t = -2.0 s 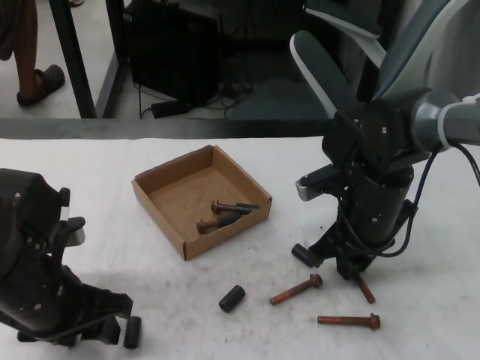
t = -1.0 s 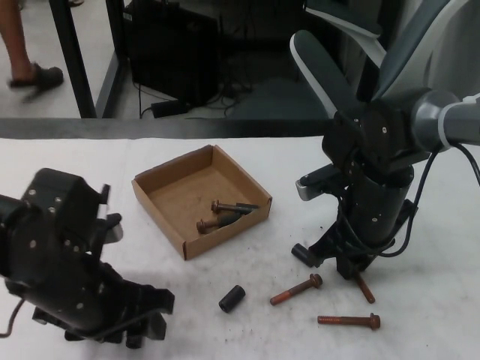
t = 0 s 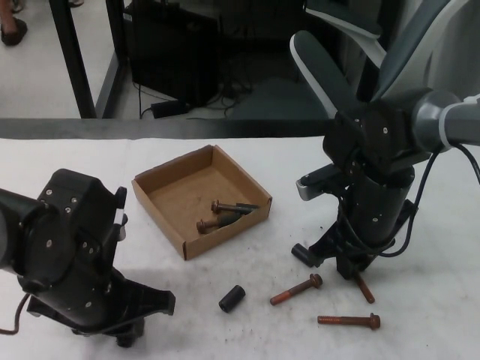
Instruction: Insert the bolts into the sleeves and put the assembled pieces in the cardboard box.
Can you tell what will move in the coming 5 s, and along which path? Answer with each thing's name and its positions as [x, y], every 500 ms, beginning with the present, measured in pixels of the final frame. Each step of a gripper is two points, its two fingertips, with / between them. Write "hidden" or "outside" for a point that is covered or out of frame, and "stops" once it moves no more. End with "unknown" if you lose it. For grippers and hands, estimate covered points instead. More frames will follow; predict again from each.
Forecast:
rusty bolt: [359, 281] [322, 225] [259, 113] [237, 62] [224, 59] [211, 70] [195, 102] [197, 106] [194, 97] stops
black sleeve: [129, 331] [156, 289] [199, 213] [208, 188] [208, 180] [195, 163] [198, 151] [198, 151] [198, 151] [198, 149] [198, 146]
left gripper: [121, 330]/[139, 332] [150, 284]/[166, 291] [196, 203]/[208, 215] [206, 178]/[218, 190] [207, 172]/[217, 182] [193, 155]/[205, 167] [196, 142]/[208, 155] [195, 141]/[207, 155] [195, 141]/[207, 155] [194, 138]/[206, 151] [192, 133]/[205, 146]
right gripper: [347, 275]/[362, 268] [312, 218]/[324, 210] [252, 102]/[259, 92] [229, 49]/[235, 40] [217, 44]/[223, 35] [203, 56]/[209, 47] [185, 88]/[191, 79] [185, 92]/[191, 83] [183, 83]/[189, 73] stops

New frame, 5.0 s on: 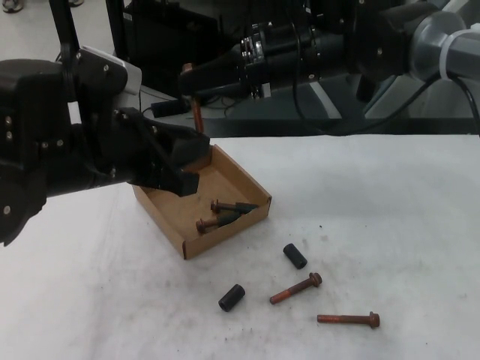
rusty bolt: [194, 99] [189, 97] [184, 95] [177, 90] [175, 90] [173, 97] [165, 87] [162, 80] [196, 82] [199, 69] [196, 64]
black sleeve: [198, 146] [195, 144] [192, 142] [179, 138] [177, 138] [178, 144] [170, 135] [169, 128] [172, 111] stops
left gripper: [192, 133]/[205, 146] [189, 132]/[203, 144] [185, 130]/[201, 142] [171, 126]/[189, 137] [170, 126]/[188, 137] [171, 132]/[189, 144] [163, 123]/[181, 134] [164, 114]/[179, 127] [169, 98]/[182, 112] stops
right gripper: [182, 85]/[188, 76] [177, 84]/[183, 74] [172, 82]/[178, 72] [169, 77]/[175, 67] [167, 76]/[173, 66] [162, 84]/[168, 74] [153, 74]/[159, 64] [150, 66]/[156, 57] [184, 71]/[190, 62] [189, 56]/[195, 47] [186, 51]/[192, 42]

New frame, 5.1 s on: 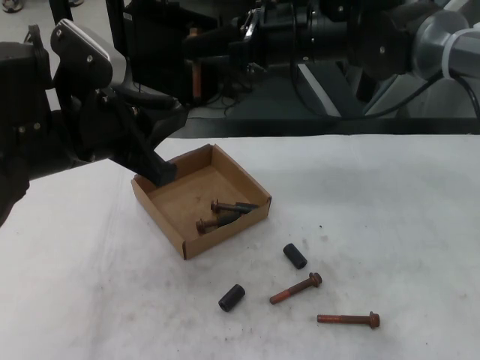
rusty bolt: [196, 64] [184, 68] [177, 68] [172, 66] [191, 76] [193, 62] [189, 61] [181, 64] [173, 65] [156, 73] [149, 106]
black sleeve: [175, 112] [174, 112] [171, 110] [167, 106] [167, 103] [167, 103] [167, 103] [167, 103] [167, 104] [163, 108] [147, 142]
left gripper: [171, 101]/[184, 114] [169, 101]/[182, 113] [167, 98]/[180, 111] [163, 94]/[176, 107] [162, 91]/[176, 105] [162, 91]/[176, 105] [162, 91]/[176, 105] [162, 91]/[176, 105] [161, 91]/[175, 106] [156, 96]/[171, 109] [139, 131]/[156, 144]
right gripper: [186, 50]/[192, 41] [175, 55]/[181, 46] [167, 56]/[173, 46] [161, 55]/[169, 45] [181, 64]/[190, 55] [184, 50]/[192, 41] [179, 49]/[187, 40] [171, 52]/[179, 43] [161, 53]/[170, 44] [139, 64]/[149, 54] [126, 103]/[138, 93]

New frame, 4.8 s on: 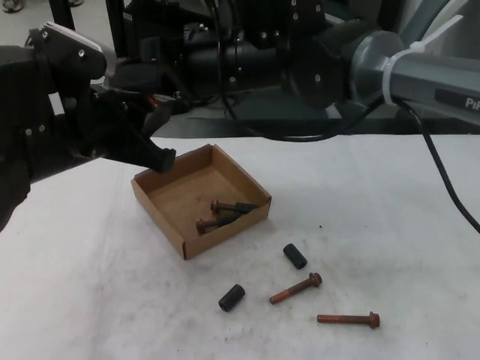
rusty bolt: [139, 83] [163, 141] [211, 229] [207, 269] [197, 337] [182, 349] hidden hidden hidden hidden hidden
black sleeve: [159, 112] [128, 188] [90, 312] hidden hidden hidden hidden hidden hidden hidden hidden
left gripper: [151, 101]/[167, 113] [121, 176]/[139, 189] [83, 308]/[103, 312] outside outside outside outside outside outside outside outside
right gripper: [117, 78]/[128, 68] [140, 139]/[153, 130] [194, 230]/[205, 218] [193, 274]/[201, 259] [184, 345]/[193, 330] [174, 353]/[187, 342] outside outside outside outside outside

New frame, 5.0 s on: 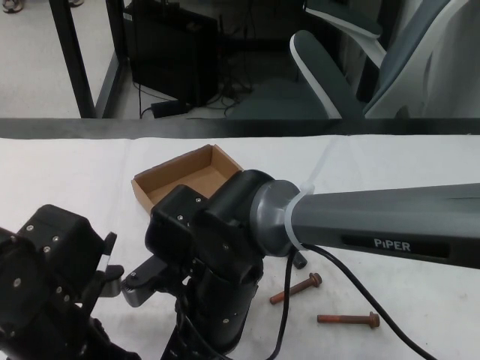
rusty bolt: hidden hidden hidden hidden hidden hidden [196, 88] [175, 57] [175, 62] [174, 67] [171, 72]
black sleeve: hidden hidden hidden hidden hidden hidden [181, 155] [185, 153] [174, 131] [169, 130] [167, 129]
left gripper: outside outside outside outside outside outside [175, 143]/[193, 155] [181, 141]/[197, 154] [169, 120]/[185, 131] [164, 118]/[180, 130] [162, 117]/[178, 128]
right gripper: outside outside outside outside outside outside [187, 79]/[195, 71] [167, 45]/[175, 36] [167, 51]/[175, 42] [166, 56]/[174, 46] [162, 61]/[170, 51]

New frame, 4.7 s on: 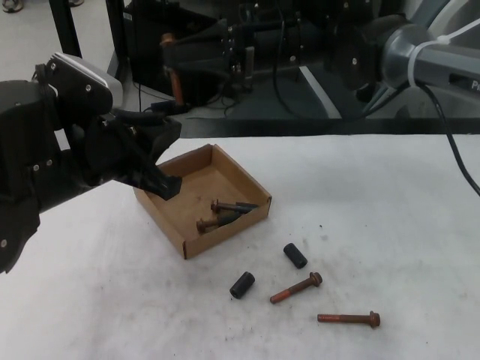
rusty bolt: [173, 69] [169, 75] [166, 81] [166, 82] [172, 78] [177, 74] [177, 51] [172, 26] [167, 35] [157, 40] [151, 49]
black sleeve: [167, 129] [167, 128] [167, 128] [168, 125] [168, 119] [169, 113] [169, 110] [169, 106] [168, 101] stops
left gripper: [162, 118]/[178, 129] [162, 117]/[177, 128] [161, 116]/[177, 127] [161, 113]/[177, 124] [162, 107]/[178, 118] [162, 102]/[179, 112] [162, 98]/[180, 109] [162, 95]/[180, 105] [161, 89]/[179, 99] stops
right gripper: [165, 58]/[173, 48] [160, 63]/[169, 53] [156, 69]/[164, 59] [155, 71]/[163, 61] [159, 68]/[167, 58] [163, 65]/[171, 55] [162, 41]/[171, 33] [159, 14]/[168, 7] [153, 24]/[162, 16] [142, 29]/[151, 21] [136, 38]/[145, 29]

